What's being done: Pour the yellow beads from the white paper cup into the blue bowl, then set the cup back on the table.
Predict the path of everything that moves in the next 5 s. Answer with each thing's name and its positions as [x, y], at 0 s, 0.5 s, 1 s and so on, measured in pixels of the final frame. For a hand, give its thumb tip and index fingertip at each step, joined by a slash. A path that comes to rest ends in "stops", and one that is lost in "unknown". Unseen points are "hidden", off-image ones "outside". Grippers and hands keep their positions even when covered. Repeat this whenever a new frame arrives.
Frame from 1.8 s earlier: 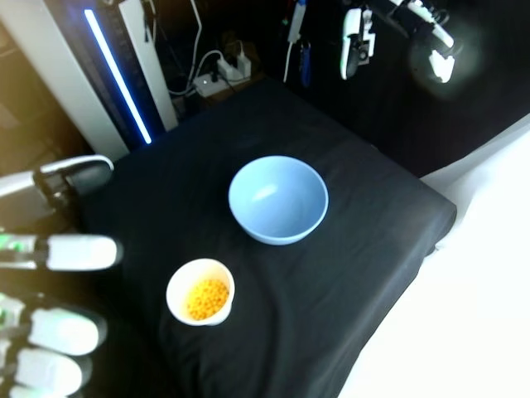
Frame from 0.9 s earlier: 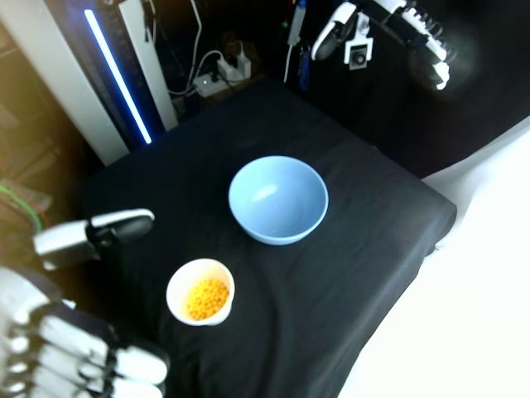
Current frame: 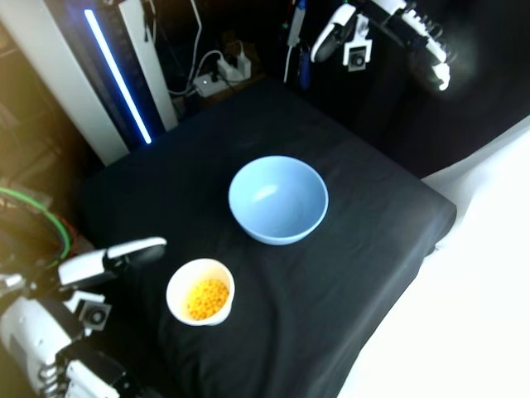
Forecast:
white paper cup: [200, 293] [200, 293] [200, 293] [200, 293] [200, 293] [201, 293] [203, 296] [205, 293] [208, 287] [208, 283] [202, 283]
left robot hand: [164, 245]/[161, 396] [175, 255]/[182, 396] [179, 253]/[205, 384] [185, 246]/[225, 374] [194, 255]/[231, 354] [202, 262]/[234, 337] [204, 266]/[233, 334] [204, 265]/[235, 330] [206, 263]/[238, 323] [205, 263]/[240, 320] [199, 264]/[236, 321]
right robot hand: [315, 61]/[441, 89] [313, 60]/[441, 90] [314, 64]/[440, 92] [315, 68]/[436, 95] [316, 71]/[434, 96] [316, 74]/[432, 99] [315, 77]/[428, 101] [315, 77]/[424, 102] [316, 79]/[423, 103] stops

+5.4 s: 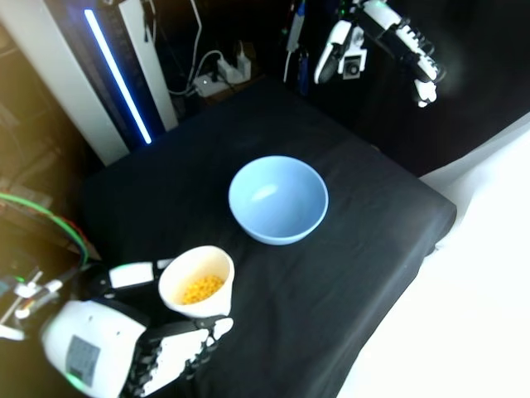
white paper cup: [198, 284] [203, 280] [228, 264] [244, 253] [256, 235] [268, 217] hidden hidden hidden hidden hidden
yellow beads: [205, 296] [210, 293] [232, 281] [243, 276] hidden hidden hidden hidden hidden hidden hidden
left robot hand: [195, 265]/[232, 322] [197, 261]/[240, 319] [218, 248]/[265, 302] [232, 240]/[281, 287] [242, 230]/[296, 265] [252, 220]/[312, 243] [254, 221]/[318, 234] [256, 223]/[323, 226] [256, 228]/[323, 225] [253, 236]/[317, 232] [251, 242]/[314, 235]

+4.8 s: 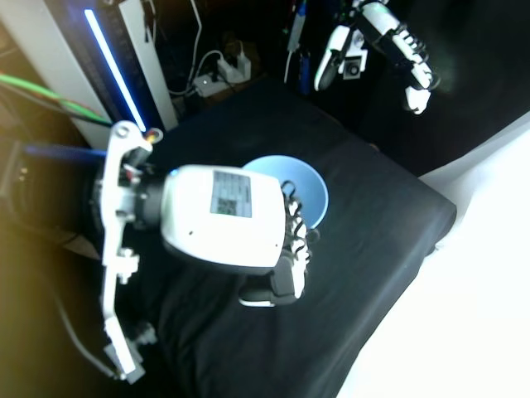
white paper cup: hidden hidden hidden [282, 229] [284, 224] [283, 222] [284, 215] [285, 215] [286, 215] [287, 211] [287, 205]
left robot hand: [252, 242]/[313, 236] [250, 243]/[317, 233] [249, 243]/[321, 230] [250, 244]/[325, 226] [253, 241]/[325, 220] [253, 243]/[325, 218] [255, 239]/[323, 210] [257, 241]/[323, 208] [259, 242]/[324, 209] [259, 236]/[324, 207] [258, 226]/[323, 204]

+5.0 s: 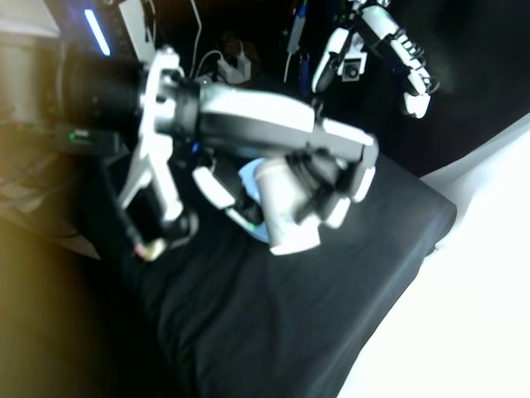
white paper cup: [287, 205] [288, 204] [288, 203] [288, 203] [285, 209] [273, 226] [260, 247] [236, 271] [205, 299] [177, 329] [181, 330]
left robot hand: [258, 226]/[323, 204] [259, 223]/[323, 205] [260, 221]/[324, 206] [260, 220]/[325, 210] [256, 228]/[324, 217] [242, 242]/[309, 238] [224, 260]/[291, 268] [208, 271]/[262, 316] [193, 281]/[241, 344] [174, 303]/[213, 373] [177, 308]/[214, 372]
right robot hand: [316, 90]/[417, 116] [316, 90]/[417, 116] [316, 90]/[417, 116] [316, 90]/[417, 116] [315, 90]/[417, 116] [313, 92]/[415, 120] [311, 93]/[412, 123] [311, 92]/[413, 122] [313, 93]/[414, 121] [309, 92]/[411, 123] [308, 94]/[409, 126]

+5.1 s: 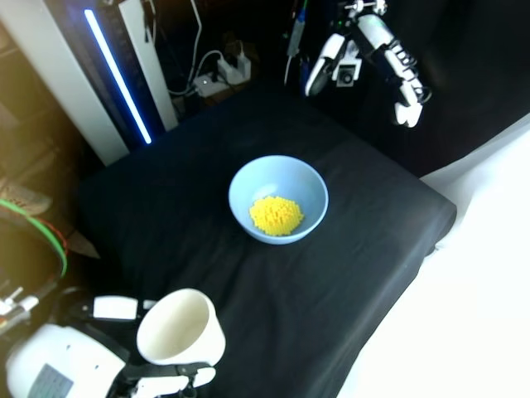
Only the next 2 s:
white paper cup: [182, 330] [183, 333] [188, 335] [192, 337] [197, 338]
left robot hand: [178, 308]/[214, 371] [180, 313]/[214, 373] [167, 307]/[200, 381] [154, 300]/[187, 390] [142, 294]/[174, 396]

